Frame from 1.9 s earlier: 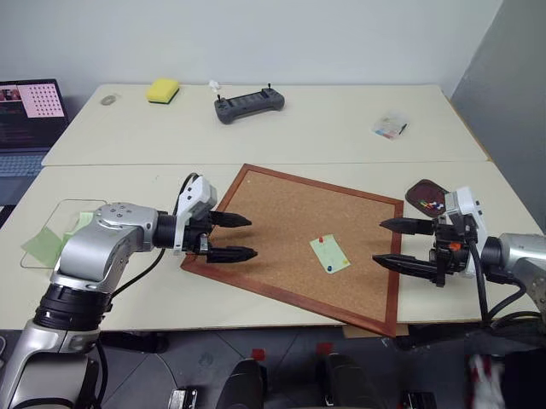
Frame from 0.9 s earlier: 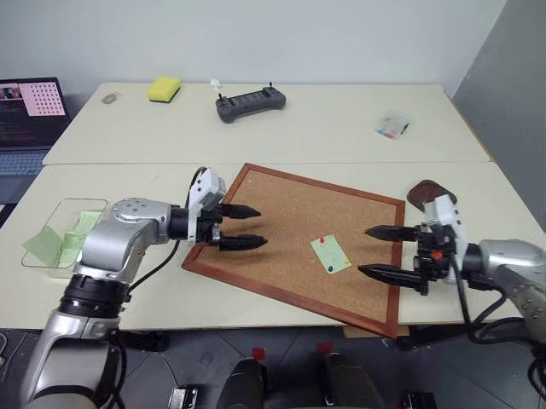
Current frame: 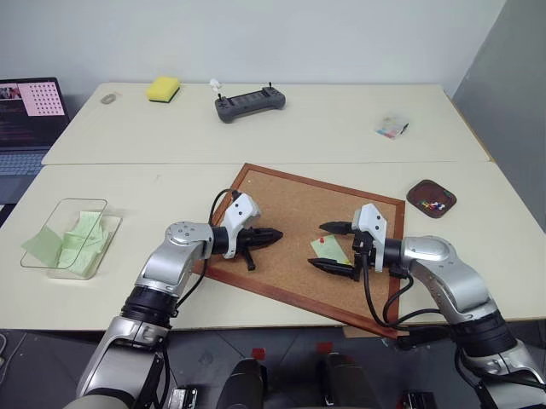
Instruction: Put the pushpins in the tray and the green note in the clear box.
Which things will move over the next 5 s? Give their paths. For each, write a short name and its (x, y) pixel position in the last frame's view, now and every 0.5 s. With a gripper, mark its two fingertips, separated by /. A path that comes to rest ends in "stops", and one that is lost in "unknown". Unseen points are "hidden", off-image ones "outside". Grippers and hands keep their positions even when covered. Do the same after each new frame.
red pushpin: (322, 240) (324, 241) (323, 233) (322, 226) hidden hidden hidden hidden (430, 206) stops
right gripper: (318, 227)/(307, 260) (317, 227)/(308, 250) (317, 224)/(313, 238) (318, 222)/(317, 226) (372, 191)/(372, 193) (422, 183)/(421, 185) (429, 192)/(424, 196) (426, 194)/(411, 209) (387, 225)/(376, 259) (352, 243)/(343, 278) (349, 251)/(344, 266)

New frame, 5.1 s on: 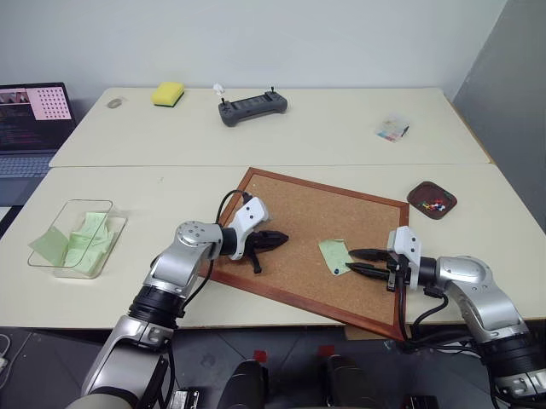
yellow pushpin: (351, 263) (349, 262) (358, 233) hidden hidden hidden (434, 205) (434, 205) (434, 205) (434, 205) hidden
right gripper: (348, 252)/(345, 264) (346, 259)/(346, 262) (356, 230)/(356, 233) (427, 177)/(426, 180) (431, 185)/(424, 190) (440, 178)/(409, 187) (357, 237)/(346, 273) (333, 256)/(327, 283) (331, 265)/(329, 275) (340, 255)/(340, 258) (363, 221)/(363, 224)

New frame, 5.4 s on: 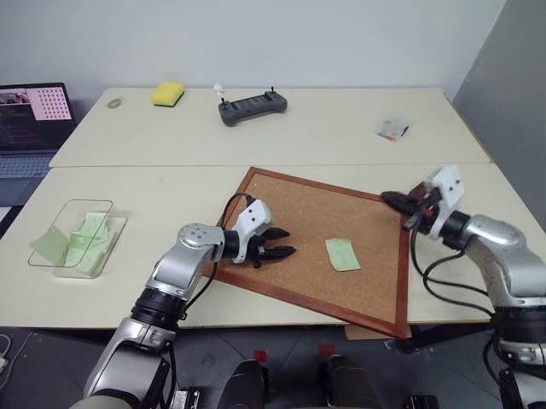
green note: (343, 255) (343, 255) (342, 255) (343, 255) (344, 255) (346, 257) (345, 257) (343, 255) (344, 238) (330, 222) (309, 220)
left gripper: (290, 234)/(296, 250) (291, 233)/(297, 249) (289, 234)/(295, 250) (290, 234)/(296, 251) (291, 234)/(297, 251) (293, 236)/(298, 253) (292, 239)/(297, 256) (293, 235)/(298, 253) (288, 225)/(297, 242) (283, 211)/(296, 228) (291, 210)/(306, 224)
right gripper: (381, 193)/(381, 196) (421, 188)/(418, 192) (431, 186)/(414, 195) (439, 174)/(409, 183) (403, 194)/(383, 217) (357, 218)/(346, 248) (347, 233)/(341, 253) (345, 237)/(343, 245) (348, 221)/(348, 224) (336, 204)/(336, 207) (316, 201)/(316, 204)

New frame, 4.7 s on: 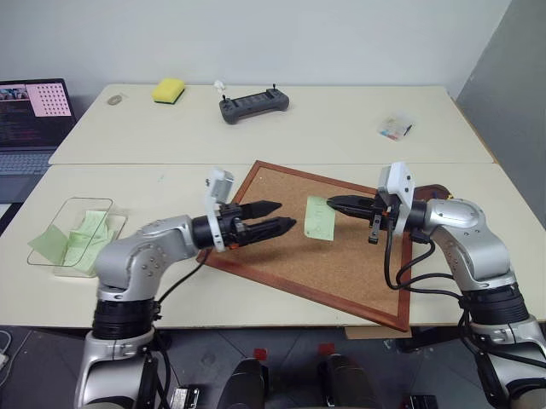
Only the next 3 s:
green note: (320, 218) (302, 222) (295, 224) (288, 227) (222, 229) (149, 234) (75, 239)
left gripper: (282, 204)/(296, 222) (296, 213)/(312, 225) (306, 219)/(308, 222) (298, 219)/(299, 222) (223, 215)/(219, 222) (139, 212)/(128, 226) (55, 210)/(36, 230)
right gripper: (326, 200)/(326, 203) (309, 202)/(309, 204) (302, 205)/(301, 208) (300, 201)/(298, 216) (301, 193)/(294, 217) (292, 190)/(284, 219) (282, 187)/(273, 222)

